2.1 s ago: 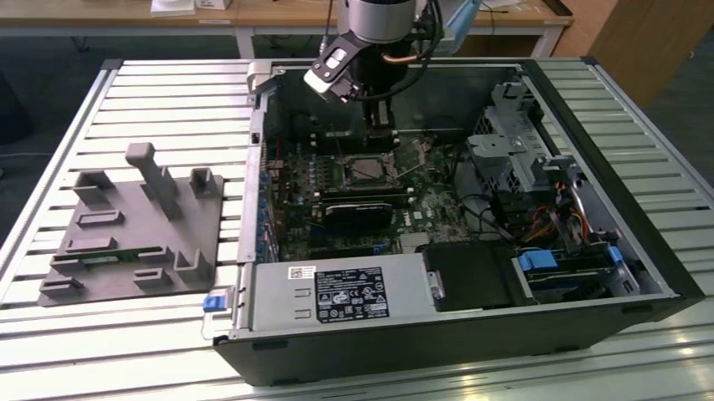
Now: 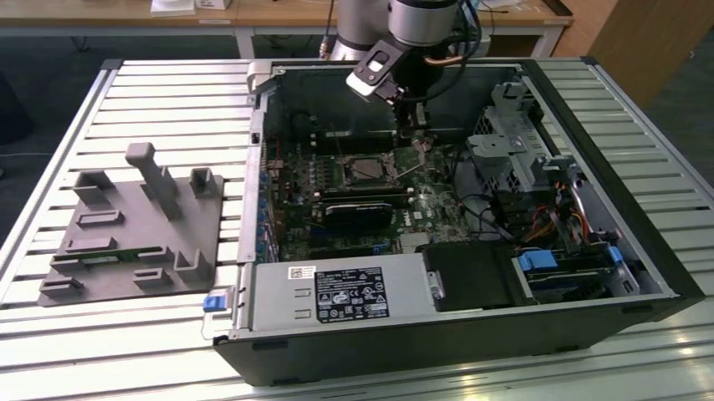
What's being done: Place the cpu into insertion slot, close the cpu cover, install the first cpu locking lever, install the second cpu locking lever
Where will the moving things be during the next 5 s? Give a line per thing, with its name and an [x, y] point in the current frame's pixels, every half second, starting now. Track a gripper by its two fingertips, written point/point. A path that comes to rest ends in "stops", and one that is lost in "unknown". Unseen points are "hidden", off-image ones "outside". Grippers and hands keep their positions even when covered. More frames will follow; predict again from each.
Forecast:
gripper: [402, 151]/[402, 151] [407, 150]/[407, 150] [410, 150]/[410, 150] [414, 149]/[414, 149] [419, 149]/[419, 149] [424, 150]/[424, 149] [428, 149]/[428, 149] [432, 150]/[432, 150] stops

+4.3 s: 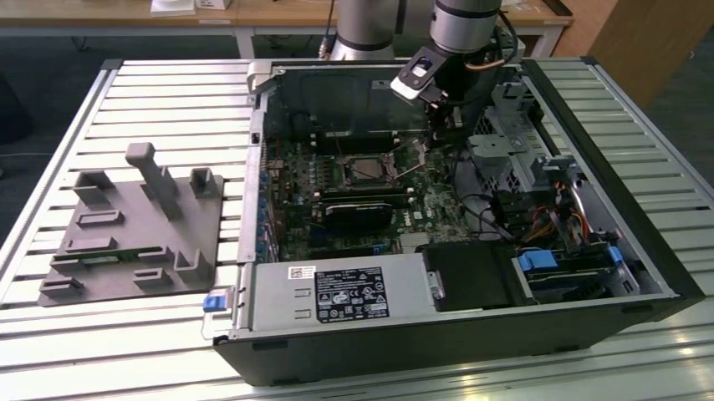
metal CPU socket cover: [407, 158] [407, 158] [406, 157] [405, 156] [403, 154] [401, 153] [399, 152] [397, 151] [394, 151] stops
gripper: [432, 152]/[432, 152] [431, 154]/[431, 154] [431, 154]/[431, 154] [425, 155]/[425, 155] [421, 155]/[421, 155] [418, 155]/[418, 155] [415, 155]/[415, 154] [412, 154]/[411, 154] [407, 155]/[407, 154] [405, 156]/[405, 155] [401, 156]/[401, 156]

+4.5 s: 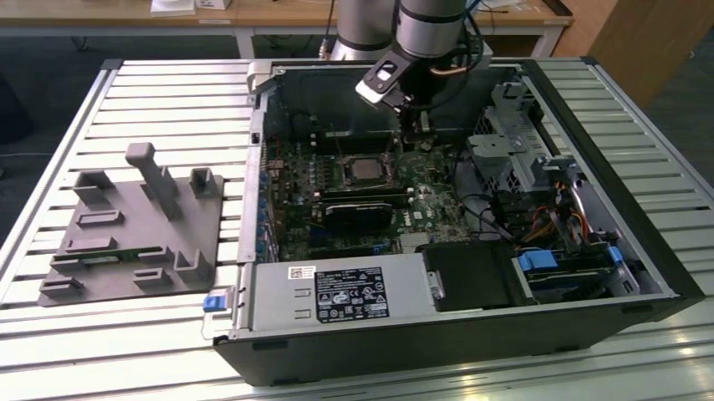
metal CPU socket cover: [392, 150] [389, 150] [380, 157] [367, 168] stops
gripper: [405, 156]/[405, 155] [401, 156]/[401, 156] [398, 157]/[398, 157] [395, 158]/[395, 158] [392, 160]/[392, 160] [389, 161]/[389, 161] [383, 162]/[383, 162] [377, 164]/[377, 163] [371, 165]/[371, 165] [367, 168]/[367, 168] [363, 169]/[363, 168]

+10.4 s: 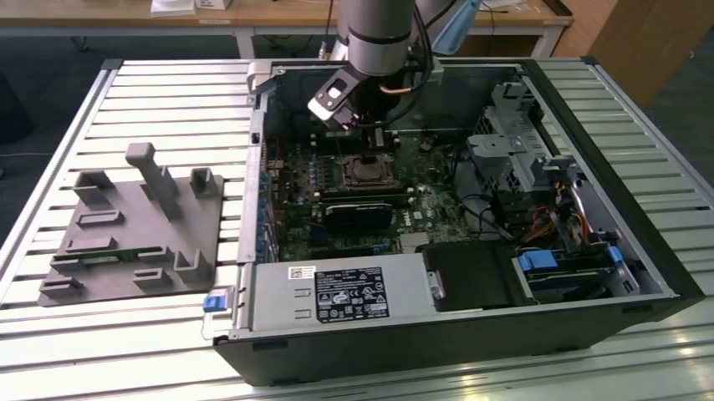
gripper: [368, 168]/[368, 167] [368, 167]/[368, 166] [368, 164]/[368, 164] [369, 160]/[369, 160] [369, 157]/[369, 156] [370, 153]/[369, 153] stops

